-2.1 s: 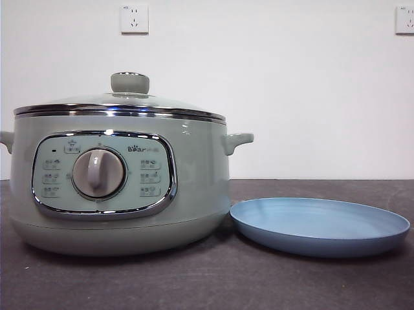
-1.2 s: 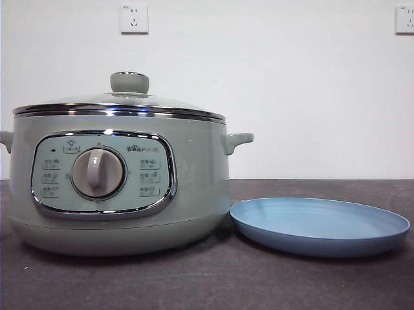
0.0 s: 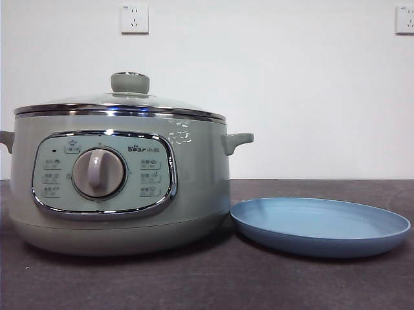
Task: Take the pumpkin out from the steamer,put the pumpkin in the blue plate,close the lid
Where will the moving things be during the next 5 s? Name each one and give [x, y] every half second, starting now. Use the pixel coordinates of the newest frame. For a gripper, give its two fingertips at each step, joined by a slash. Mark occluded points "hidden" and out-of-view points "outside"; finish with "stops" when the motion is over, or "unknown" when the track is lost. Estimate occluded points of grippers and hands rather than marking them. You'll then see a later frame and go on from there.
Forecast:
glass steamer lid with knob: [120, 103] [120, 103] [120, 103] [120, 103] [120, 103] [121, 103] [116, 87] [96, 30] hidden hidden hidden
left gripper: outside [11, 7]/[30, 0] [56, 22]/[89, 6] [105, 61]/[147, 42] [115, 91]/[156, 82] [118, 92]/[149, 88] [112, 73]/[142, 70] [86, 2]/[114, 1] outside outside outside
right gripper: outside outside outside outside outside outside outside [356, 2]/[374, 36] [247, 7]/[287, 52] [156, 27]/[212, 65] [109, 89]/[170, 106]

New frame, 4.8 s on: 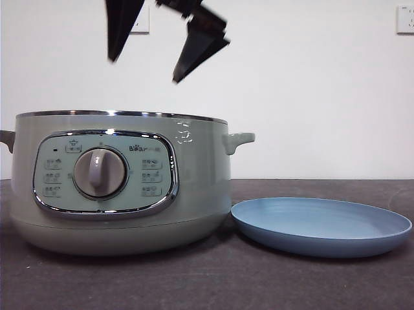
glass steamer lid with knob: hidden hidden hidden hidden hidden hidden hidden [91, 43] [118, 98] [123, 104] [123, 104]
orange pumpkin: hidden hidden hidden [318, 62] [312, 168] [312, 206] [314, 209] stops
left gripper: outside outside outside outside outside outside outside outside [116, 84]/[147, 83] [117, 94]/[156, 92] [92, 38]/[119, 29]
right gripper: [113, 61]/[175, 81] [104, 123]/[163, 137] [169, 98]/[226, 103] [288, 54]/[350, 48] [283, 162]/[340, 154] [282, 206]/[344, 200] [293, 131]/[357, 137] [310, 52]/[375, 67] [324, 27]/[391, 43] [324, 27]/[391, 43] [337, 20]/[382, 31]

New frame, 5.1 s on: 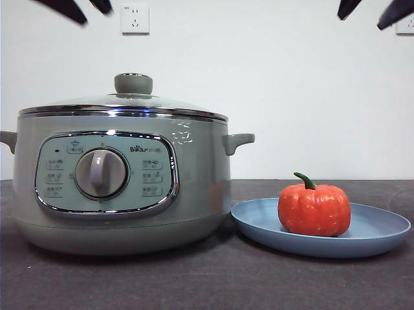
right gripper: [341, 18]/[380, 28] outside [370, 37]/[374, 39] [372, 44]/[376, 46] [373, 48]/[377, 50] [373, 48]/[377, 50] [373, 48]/[377, 50] [373, 48]/[377, 50] [377, 55]/[381, 57] outside outside

